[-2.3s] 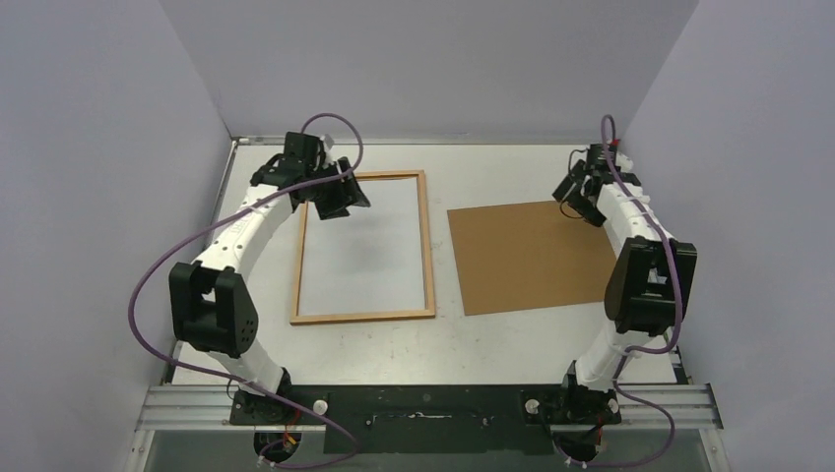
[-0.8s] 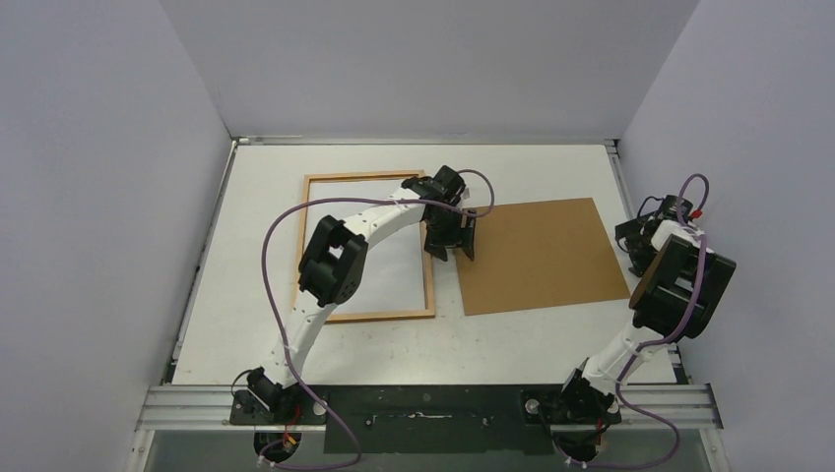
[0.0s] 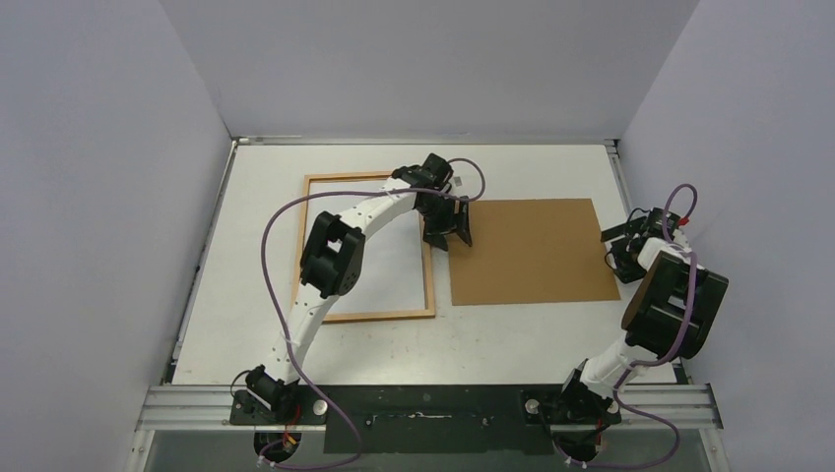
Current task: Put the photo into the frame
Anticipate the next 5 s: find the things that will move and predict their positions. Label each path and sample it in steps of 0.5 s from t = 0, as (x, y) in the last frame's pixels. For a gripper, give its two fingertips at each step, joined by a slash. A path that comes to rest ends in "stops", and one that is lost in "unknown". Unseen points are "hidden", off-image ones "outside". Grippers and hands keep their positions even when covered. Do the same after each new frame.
brown backing board: (527, 249) (515, 245) (496, 243) (481, 245) (480, 246) (481, 246) (485, 246) (487, 246) (487, 241) (486, 232) (476, 216)
robot's left gripper: (450, 249)/(472, 244) (450, 236)/(470, 232) (418, 232)/(437, 227) (401, 238)/(422, 234) (394, 246)/(414, 240) (401, 265)/(416, 258) (406, 268)/(419, 260) (408, 270)/(418, 261) (415, 269)/(419, 265) (412, 253)/(414, 251) (403, 208)/(405, 206)
robot's right gripper: (601, 242)/(614, 271) (597, 246)/(610, 275) (561, 240)/(578, 267) (541, 253)/(566, 274) (533, 235)/(568, 245) (515, 239)/(551, 244) (508, 237)/(544, 241) (499, 234)/(535, 237) (496, 232)/(532, 235) (488, 229)/(524, 229) (455, 240)/(484, 220)

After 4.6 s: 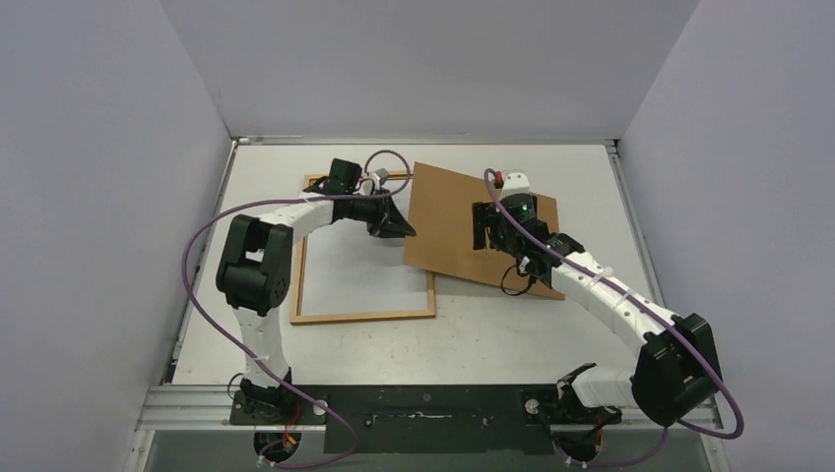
brown backing board: (485, 229) (474, 213) (468, 207) (465, 205) (464, 201) (467, 192) (477, 174) (492, 156) (491, 161) (461, 169) (444, 182)
robot's left gripper: (413, 234)/(415, 232) (402, 207)/(403, 205) (398, 202)/(399, 200) (397, 201)/(398, 199) (392, 198)/(399, 182) (360, 159)/(367, 138) (314, 153)/(322, 132) (293, 202)/(312, 182) (281, 231)/(304, 215) (286, 244)/(306, 230) (307, 235)/(311, 231)
robot's right gripper: (476, 232)/(510, 227) (441, 253)/(466, 227) (449, 262)/(468, 233) (467, 251)/(474, 236) (473, 231)/(474, 228) (474, 213)/(477, 211) (483, 177)/(487, 175) (503, 145)/(507, 144) (523, 142)/(527, 143) (496, 142)/(498, 144) (481, 155)/(483, 157)

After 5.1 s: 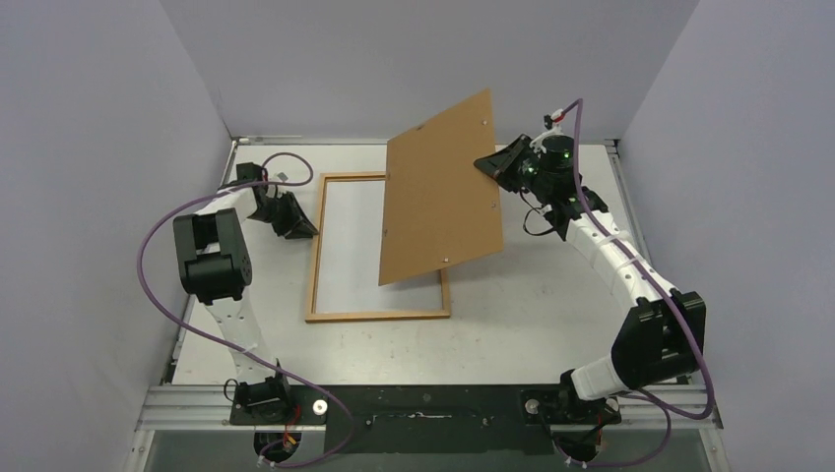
wooden picture frame: (378, 243) (402, 244) stops
brown backing board: (440, 188) (425, 210) (409, 223) (403, 226) (399, 229) (398, 229) (397, 235) (398, 237) (395, 237) (397, 243) (397, 244)
robot's left gripper: (314, 235)/(318, 231) (335, 238)/(339, 235) (335, 240)/(340, 236) (335, 240)/(340, 236) (335, 240)/(340, 236) (335, 239)/(340, 235) (333, 240)/(340, 233) (331, 242)/(341, 232) (330, 243)/(341, 233) (322, 240)/(338, 227) (315, 237)/(334, 223)
robot's right gripper: (476, 163)/(478, 165) (460, 183)/(462, 185) (440, 197)/(442, 198) (436, 199)/(438, 201) (435, 206)/(436, 207) (433, 208)/(434, 210) (431, 218)/(437, 224) (428, 221)/(444, 230) (424, 222)/(443, 231) (434, 224)/(461, 231) (454, 228)/(482, 233)

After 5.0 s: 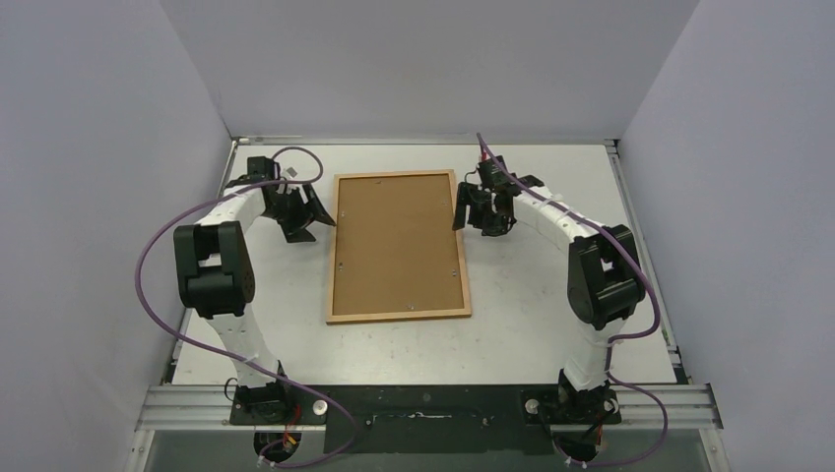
robot's left gripper: (316, 238)/(334, 224) (330, 249)/(346, 239) (330, 256)/(341, 251) (328, 262)/(339, 256) (328, 264)/(339, 258) (329, 263)/(339, 258) (332, 262)/(341, 258) (333, 262)/(341, 258) (333, 262)/(341, 257) (332, 261)/(348, 251) (330, 239)/(351, 228)
robot's right gripper: (454, 229)/(482, 233) (451, 251)/(470, 252) (452, 259)/(466, 258) (450, 263)/(475, 260) (449, 274)/(470, 272) (450, 274)/(471, 273) (457, 272)/(469, 271) (460, 271)/(469, 271) (452, 270)/(469, 270) (445, 244)/(469, 245) (441, 214)/(466, 215)

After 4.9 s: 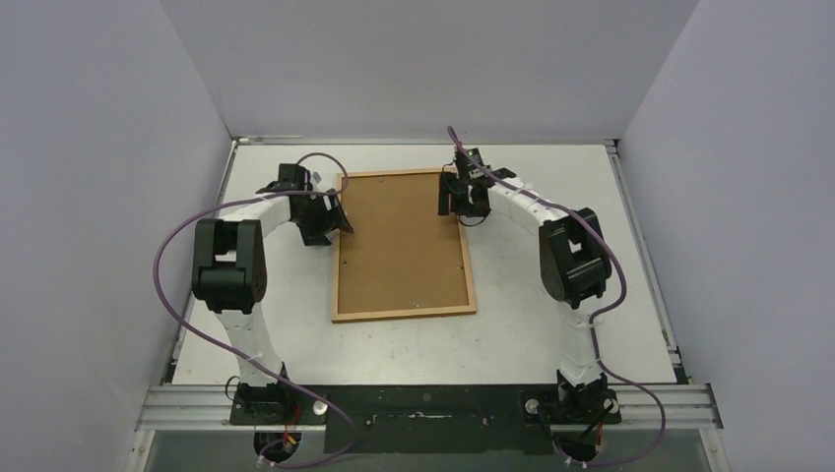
wooden picture frame: (401, 241) (401, 241) (401, 241) (401, 241) (402, 240) (402, 240) (403, 239) (403, 239) (403, 239) (413, 237) (421, 244)
brown backing board: (401, 241) (401, 241) (401, 241) (401, 241) (402, 240) (402, 240) (403, 239) (403, 239) (403, 239) (413, 237) (421, 244)
robot's left gripper: (330, 242)/(352, 231) (333, 235)/(344, 230) (335, 235)/(342, 232) (335, 235)/(342, 232) (336, 235)/(342, 232) (336, 235)/(342, 232) (336, 234)/(343, 231) (329, 235)/(348, 226) (331, 243)/(349, 232) (349, 247)/(353, 244) (360, 258)/(364, 256)
robot's right gripper: (441, 214)/(467, 215) (444, 205)/(463, 204) (447, 203)/(462, 202) (446, 200)/(461, 200) (450, 196)/(461, 197) (452, 196)/(461, 197) (450, 193)/(461, 195) (461, 184)/(481, 191) (434, 214)/(455, 218) (406, 234)/(419, 236) (385, 257)/(398, 259)

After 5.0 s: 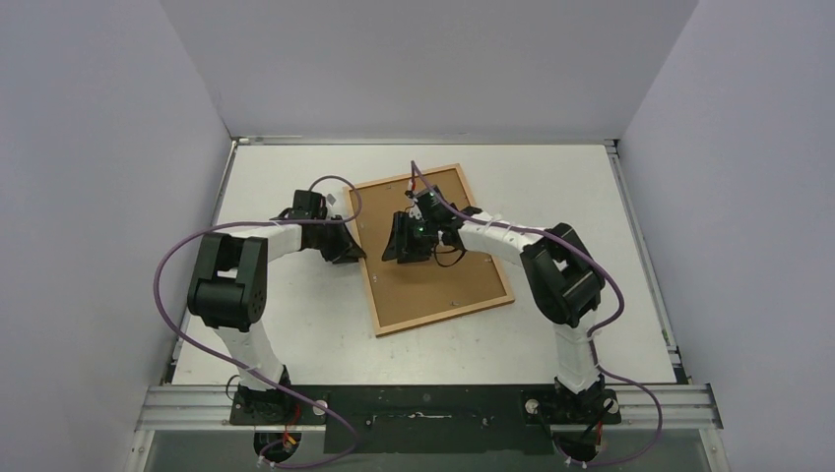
robot's right gripper: (384, 259)/(397, 261) (371, 275)/(386, 277) (364, 276)/(379, 275) (362, 279)/(375, 277) (361, 282)/(373, 278) (361, 279)/(375, 275) (382, 227)/(393, 227) (373, 229)/(380, 230) (360, 228)/(367, 230) (357, 227)/(364, 228) (363, 222)/(369, 224)

